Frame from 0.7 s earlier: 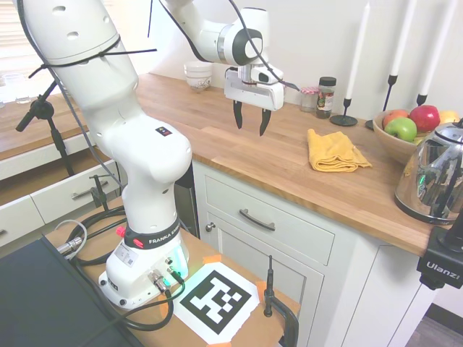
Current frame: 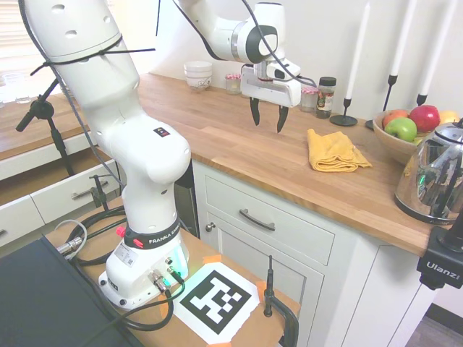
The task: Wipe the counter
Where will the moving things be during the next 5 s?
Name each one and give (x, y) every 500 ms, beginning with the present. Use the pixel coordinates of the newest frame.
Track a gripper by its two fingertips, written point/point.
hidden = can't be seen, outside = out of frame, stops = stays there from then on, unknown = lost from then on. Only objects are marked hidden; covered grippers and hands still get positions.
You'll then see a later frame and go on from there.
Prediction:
yellow cloth: (335, 152) (335, 152) (335, 152) (335, 152) (335, 152) (336, 152) (338, 153) (339, 155) (339, 155) (316, 144) (287, 132)
gripper: (280, 129)/(260, 122) (316, 127)/(295, 120) (342, 130)/(320, 123) (349, 144)/(327, 136) (349, 152)/(327, 144) (349, 154)/(328, 145) (349, 155)/(333, 147) (346, 154)/(339, 150) (343, 153)/(342, 152) (330, 145)/(328, 144) (290, 129)/(288, 128)

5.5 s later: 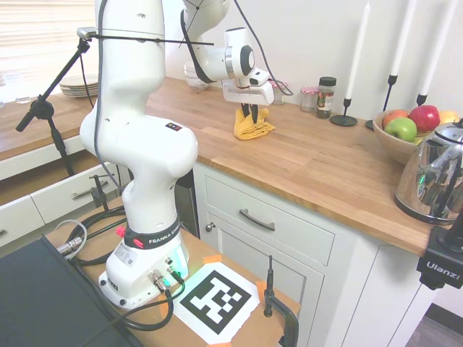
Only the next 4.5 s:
yellow cloth: (252, 124) (231, 121) (241, 123) (272, 130) (307, 141) (330, 149) (339, 154) (342, 156) stops
gripper: (255, 121)/(253, 120) (235, 118)/(233, 118) (238, 119)/(236, 118) (277, 127)/(275, 126) (315, 139)/(313, 138) (335, 147)/(333, 146) (344, 152)/(342, 150) (353, 154)/(343, 149) (361, 151)/(341, 140) (361, 151)/(340, 140)

